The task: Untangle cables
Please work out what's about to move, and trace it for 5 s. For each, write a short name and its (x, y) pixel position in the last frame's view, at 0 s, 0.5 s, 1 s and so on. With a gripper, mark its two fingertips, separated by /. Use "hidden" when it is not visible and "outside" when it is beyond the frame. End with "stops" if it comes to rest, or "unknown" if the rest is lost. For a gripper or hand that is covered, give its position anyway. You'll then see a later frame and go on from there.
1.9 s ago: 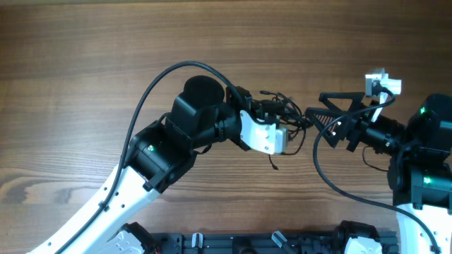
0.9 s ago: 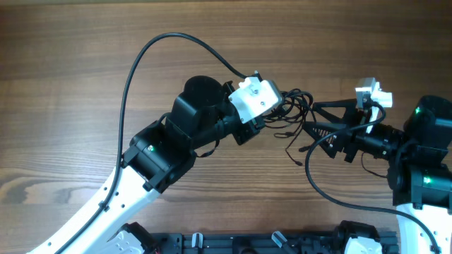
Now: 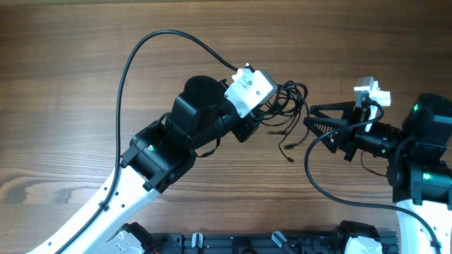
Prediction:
tangled black cables: (286, 110) (287, 120) (288, 129) (289, 134) (290, 139) (291, 144) (290, 140) (284, 122) (283, 108) (287, 100) (294, 100)
robot's left gripper: (271, 94)/(271, 94) (265, 101)/(265, 102) (280, 111)/(280, 112) (290, 123)/(290, 123) (304, 157)/(304, 157) (284, 144)/(284, 144) (276, 149)/(276, 149) (278, 118)/(278, 118) (276, 99)/(276, 99) (279, 93)/(279, 93) (283, 89)/(283, 89)
robot's right gripper: (305, 120)/(311, 109) (307, 112)/(317, 98) (307, 111)/(320, 93) (308, 108)/(323, 89) (317, 89)/(336, 75) (335, 76)/(365, 70) (345, 58)/(386, 52) (329, 100)/(363, 101) (309, 113)/(335, 109) (306, 115)/(329, 111) (305, 114)/(325, 112)

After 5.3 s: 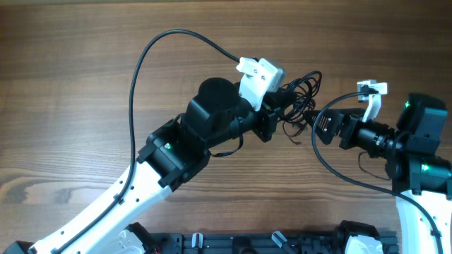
tangled black cables: (299, 100) (308, 105) (292, 96) (275, 90) (286, 113) (299, 128) (303, 117) (306, 109) (304, 104) (292, 87) (298, 92)
robot's left gripper: (294, 95)/(294, 95) (305, 97)/(305, 97) (280, 75)/(280, 75) (267, 79)/(268, 79) (292, 106)/(292, 106) (291, 90)/(300, 103) (265, 78)/(293, 98) (285, 84)/(297, 90) (292, 87)/(292, 87) (274, 73)/(274, 73) (281, 81)/(282, 81)
robot's right gripper: (305, 114)/(325, 112) (307, 111)/(328, 113) (312, 116)/(337, 126) (306, 103)/(327, 99) (306, 118)/(313, 82) (308, 103)/(308, 103) (321, 72)/(321, 72) (316, 82)/(316, 82) (314, 95)/(316, 80) (309, 93)/(310, 81) (304, 93)/(304, 90)

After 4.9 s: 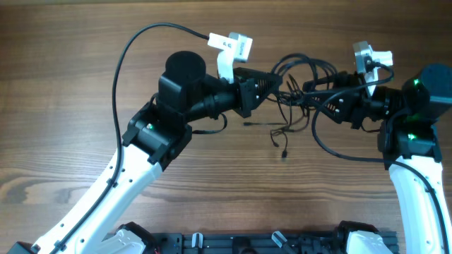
tangled black cables: (298, 92) (297, 92) (297, 93) (297, 92) (297, 92) (297, 95) (297, 96) (292, 101) (294, 104) (296, 106) (297, 107)
robot's left gripper: (280, 79)/(281, 80) (287, 70)/(288, 70) (270, 54)/(274, 54) (279, 81)/(290, 82) (272, 74)/(284, 77) (281, 79)/(295, 83) (295, 75)/(295, 75) (268, 39)/(268, 39) (245, 67)/(255, 64) (261, 82)/(274, 84) (288, 91)/(299, 100)

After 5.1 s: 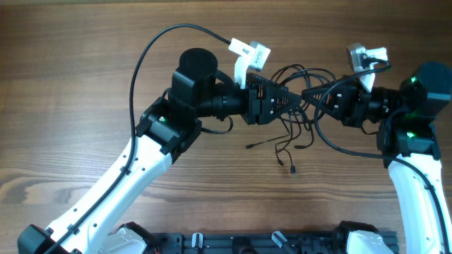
tangled black cables: (297, 107) (297, 106) (294, 105) (293, 103) (293, 100) (293, 97) (273, 90) (260, 88) (246, 101) (232, 120) (222, 131)
robot's left gripper: (289, 92)/(300, 101) (277, 81)/(297, 93) (298, 97)/(298, 97) (288, 88)/(288, 88) (313, 99)/(313, 99) (271, 73)/(271, 74) (211, 54)/(211, 54) (187, 38)/(187, 38) (161, 22)/(161, 22) (157, 26)/(168, 30) (160, 68)/(185, 56)
robot's right gripper: (303, 95)/(303, 95) (303, 94)/(303, 94) (304, 98)/(302, 90) (303, 91)/(304, 78) (303, 78)/(316, 76) (318, 84)/(343, 95) (319, 88)/(345, 100) (321, 92)/(349, 103) (328, 94)/(358, 106) (318, 96)/(347, 102) (314, 97)/(343, 101)

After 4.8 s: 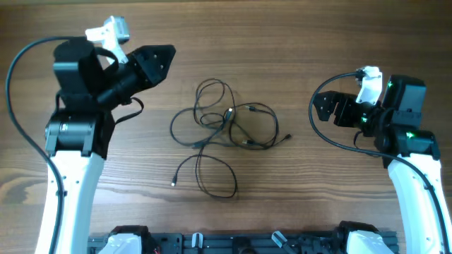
tangled black cables: (222, 133) (222, 131) (222, 131) (222, 131) (223, 130) (227, 128) (248, 133) (263, 134) (272, 137) (270, 135) (266, 137)
robot's left gripper: (165, 53)/(174, 49) (183, 99)/(208, 99) (189, 111)/(208, 118) (208, 104)/(223, 116) (205, 112)/(217, 121) (215, 116)/(215, 117) (252, 91)/(252, 91) (278, 96)/(278, 96) (302, 108)/(302, 108) (285, 91)/(285, 91) (246, 79)/(260, 94)
robot's right gripper: (314, 97)/(343, 101) (314, 97)/(343, 101) (314, 97)/(343, 101) (314, 97)/(343, 101) (314, 97)/(343, 101) (312, 99)/(340, 103) (296, 108)/(316, 98) (293, 110)/(306, 95) (297, 97)/(315, 88) (310, 91)/(335, 96) (314, 91)/(341, 97)

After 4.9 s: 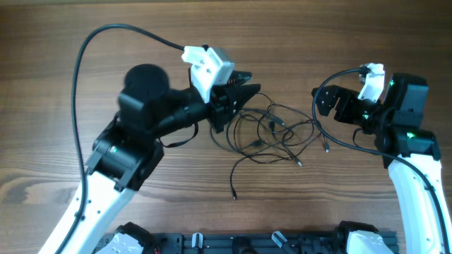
tangled black cables: (266, 137) (266, 137) (266, 137) (266, 137) (266, 136) (267, 129) (275, 132) (280, 141) (281, 140) (281, 137) (279, 133)
robot's left gripper: (251, 76)/(259, 86) (238, 98)/(258, 113) (235, 106)/(253, 127) (238, 105)/(250, 121) (242, 109)/(249, 118) (250, 95)/(251, 96) (285, 97)/(285, 97) (296, 106)/(296, 106) (298, 106)/(298, 106) (263, 83)/(263, 83) (227, 76)/(266, 101)
robot's right gripper: (314, 91)/(341, 97) (314, 91)/(341, 97) (314, 91)/(341, 98) (314, 92)/(341, 99) (314, 93)/(341, 99) (308, 97)/(335, 98) (304, 100)/(330, 97) (307, 89)/(334, 86) (311, 90)/(311, 90) (323, 85)/(323, 85) (317, 76)/(317, 76)

